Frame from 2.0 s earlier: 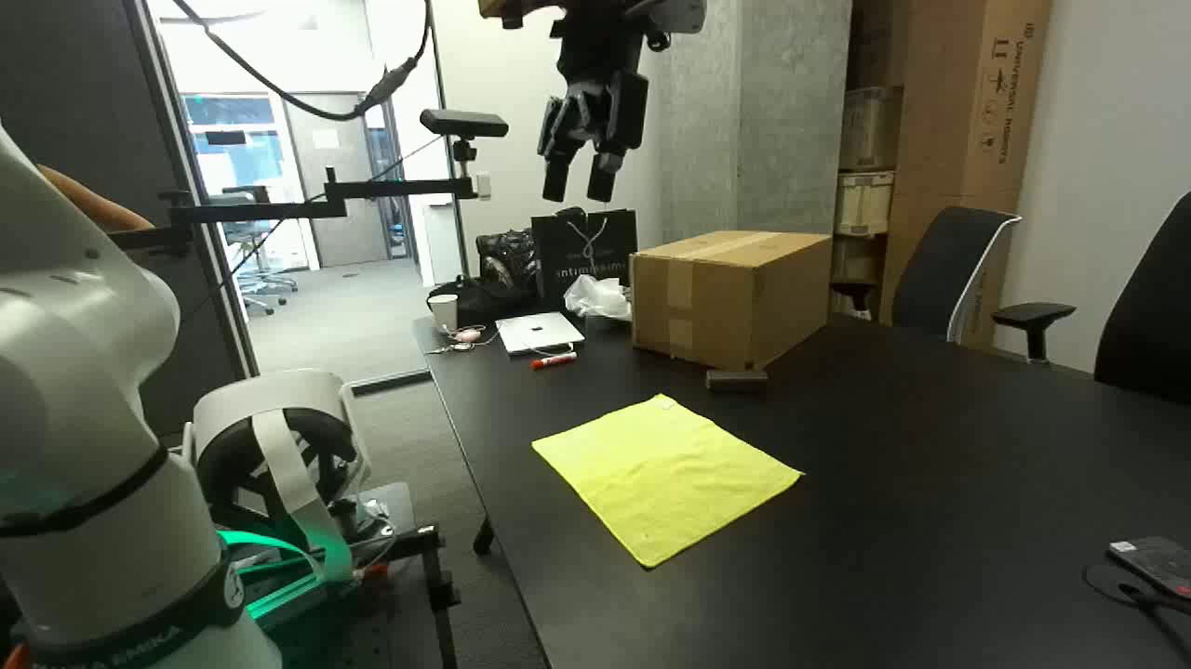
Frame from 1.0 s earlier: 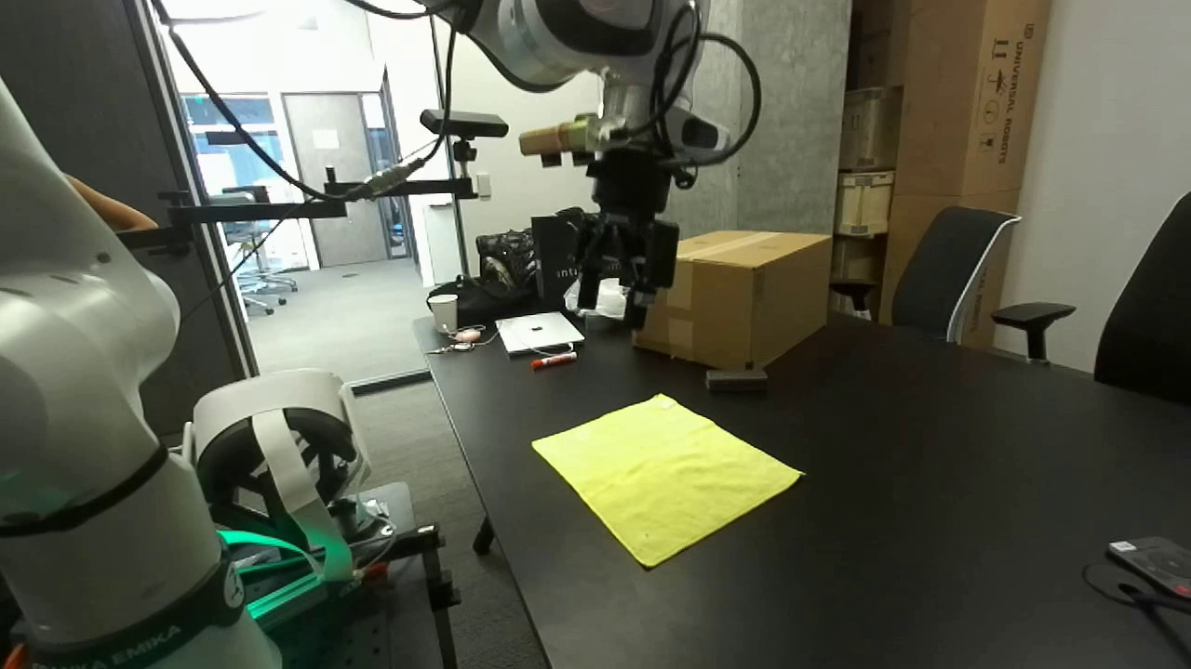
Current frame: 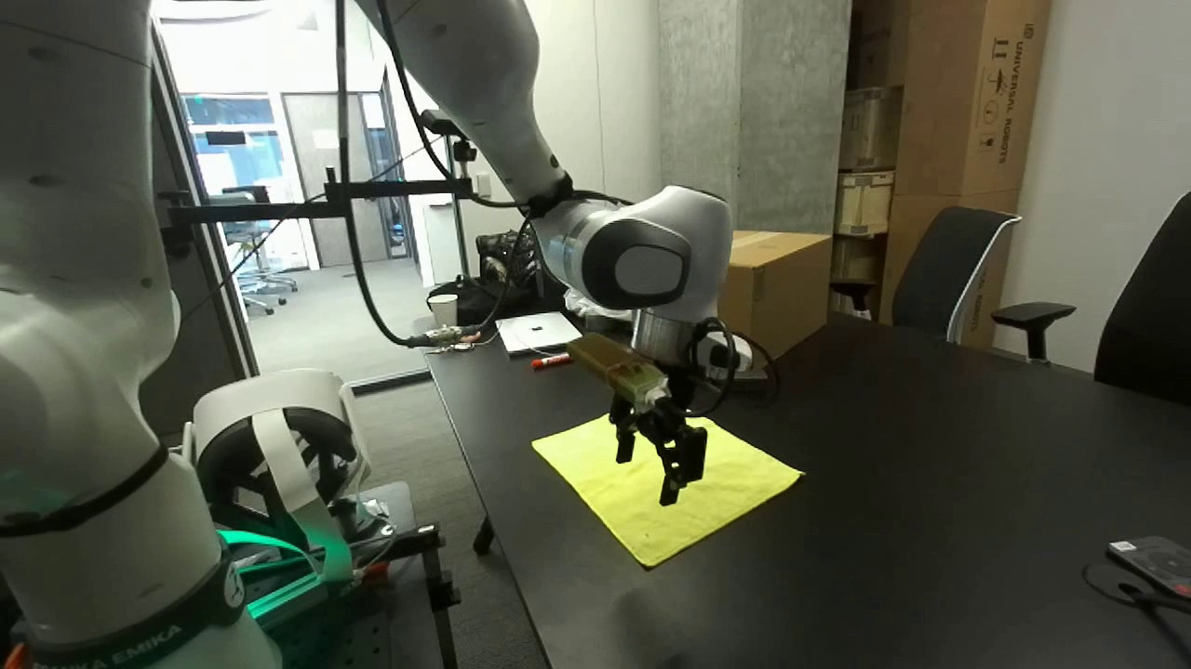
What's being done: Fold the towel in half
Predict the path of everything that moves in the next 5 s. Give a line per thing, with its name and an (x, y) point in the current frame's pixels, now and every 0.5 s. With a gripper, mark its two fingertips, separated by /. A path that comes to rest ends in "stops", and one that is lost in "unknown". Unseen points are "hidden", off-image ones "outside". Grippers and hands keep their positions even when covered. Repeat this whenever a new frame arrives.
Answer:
yellow towel: (664, 478) (664, 478) (664, 478) (664, 478) (664, 478) (662, 480) (659, 483) (659, 485) (667, 466) (672, 454) (662, 436)
gripper: (667, 502)/(625, 464) (698, 549)/(655, 507) (722, 568)/(677, 527) (729, 578)/(682, 537) (719, 571)/(674, 531) (694, 566)/(662, 535) (667, 559)/(660, 552) (654, 546)/(650, 542) (679, 478)/(677, 476) (697, 428)/(694, 426) (640, 390)/(637, 389)

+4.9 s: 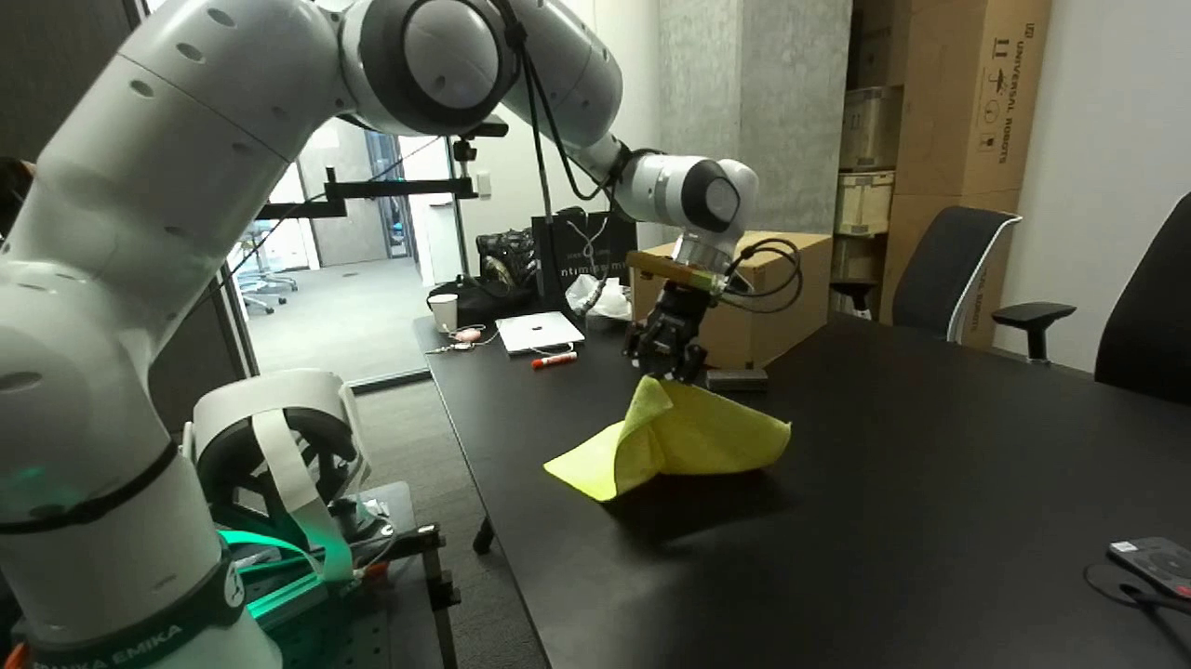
yellow towel: (668, 437) (626, 434) (616, 426) (614, 432) (615, 443) stops
gripper: (648, 394)/(645, 392) (606, 374)/(603, 373) (579, 360)/(575, 359) (575, 355)/(571, 355) (605, 344)/(577, 344) (652, 341)/(603, 338) (689, 377)/(639, 367) (679, 394)/(638, 377) (676, 409)/(642, 387) (693, 412)/(659, 391) (679, 435)/(644, 413)

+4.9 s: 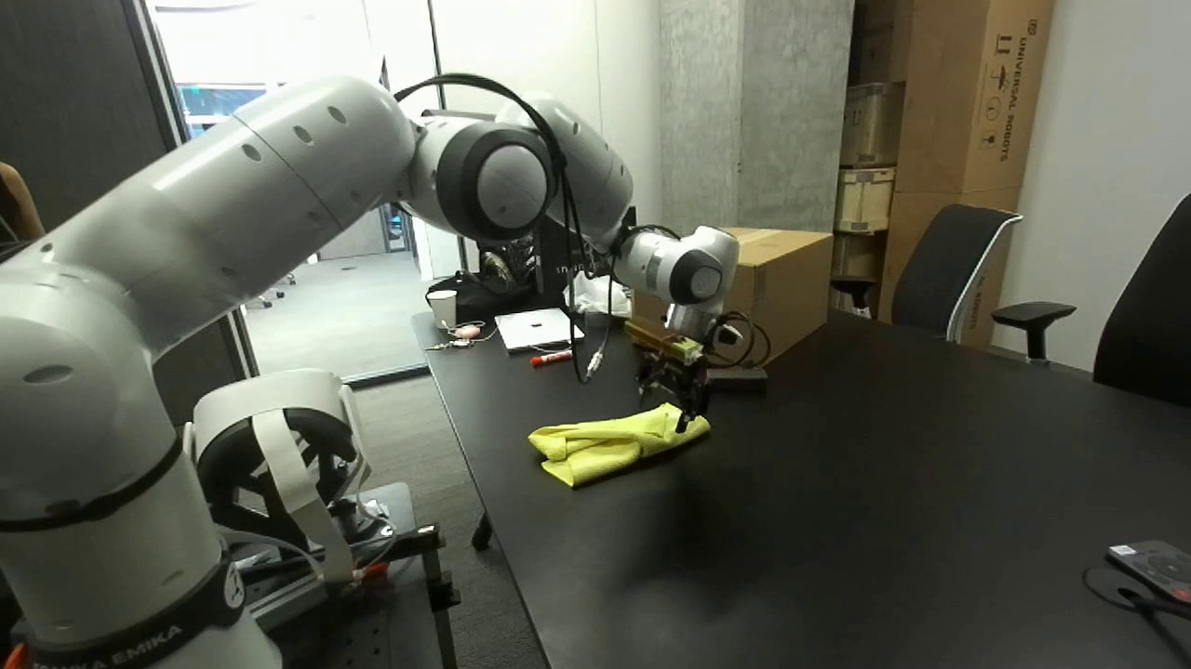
gripper: (680, 432)/(645, 411) (674, 444)/(638, 422) (673, 442)/(638, 420) (670, 437)/(635, 415) (664, 432)/(630, 411) (663, 432)/(628, 411) (661, 437)/(626, 416) (662, 435)/(627, 414) (653, 430)/(619, 410) (645, 444)/(611, 423) (649, 441)/(615, 420)

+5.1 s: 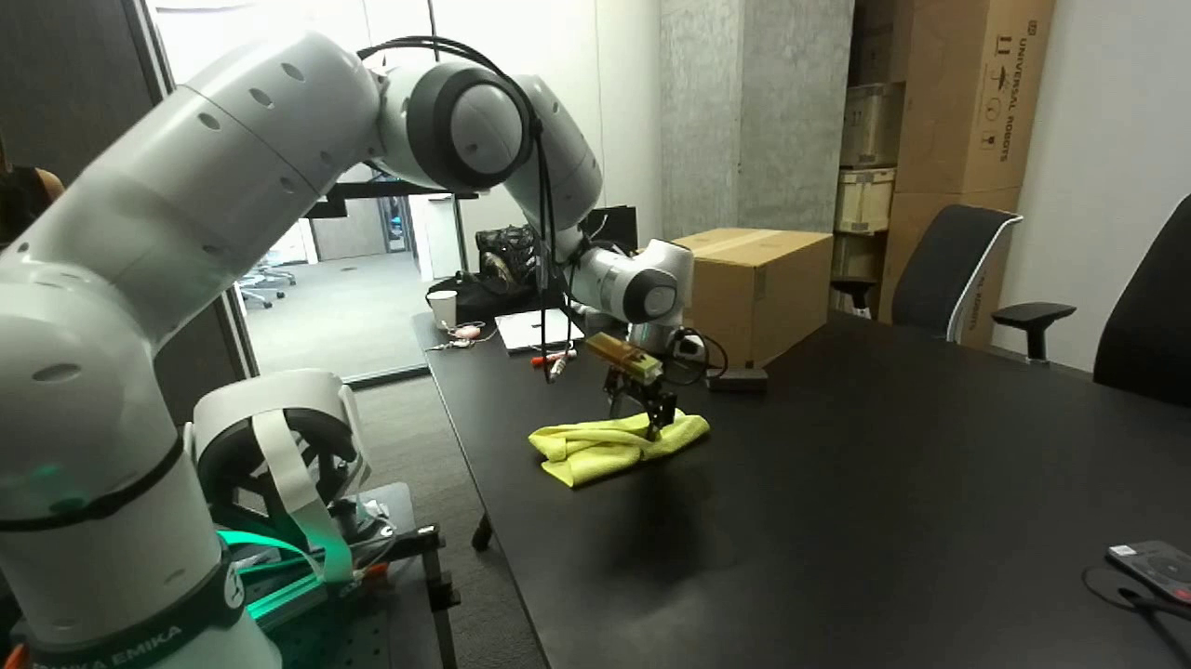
gripper: (650, 440)/(616, 419) (645, 440)/(616, 422) (635, 433)/(626, 428) (635, 426)/(633, 425) (638, 412)/(636, 411) (638, 396)/(636, 395) (646, 384)/(643, 384) (653, 380)/(651, 380) (653, 387)/(650, 387) (663, 382)/(643, 380) (684, 375)/(645, 370)

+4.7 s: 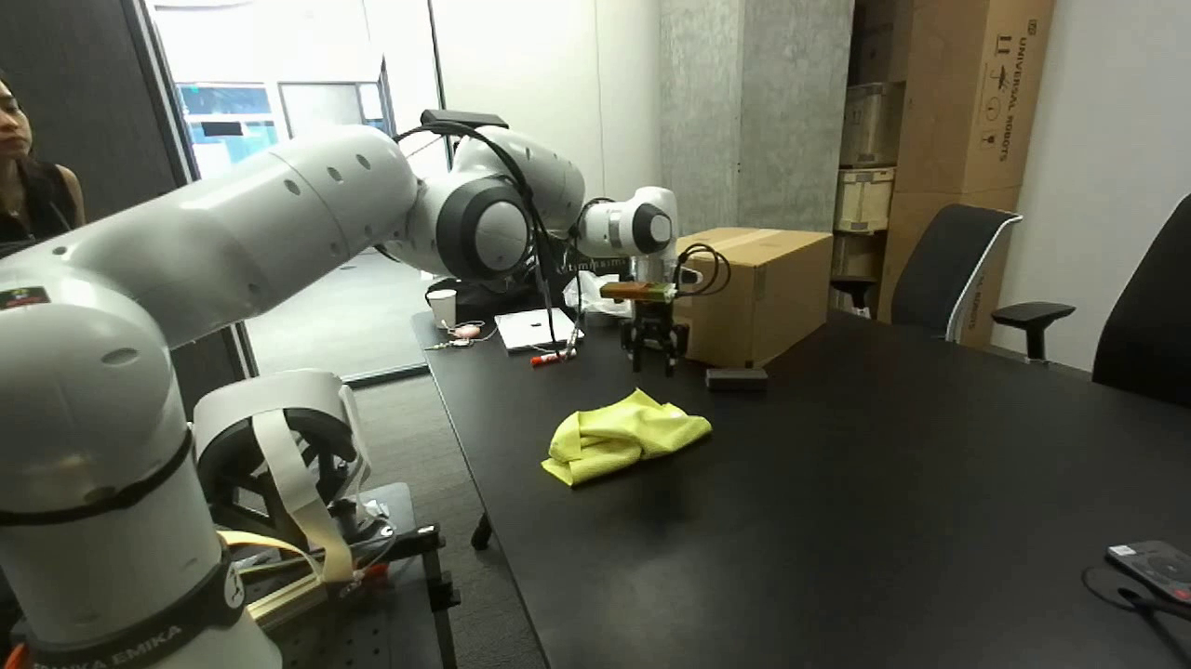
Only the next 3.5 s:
gripper: (670, 376)/(641, 372) (702, 381)/(662, 374) (745, 397)/(701, 388) (760, 388)/(710, 376) (735, 372)/(686, 357) (682, 352)/(636, 334) (601, 347)/(561, 326) (592, 337)/(556, 318)

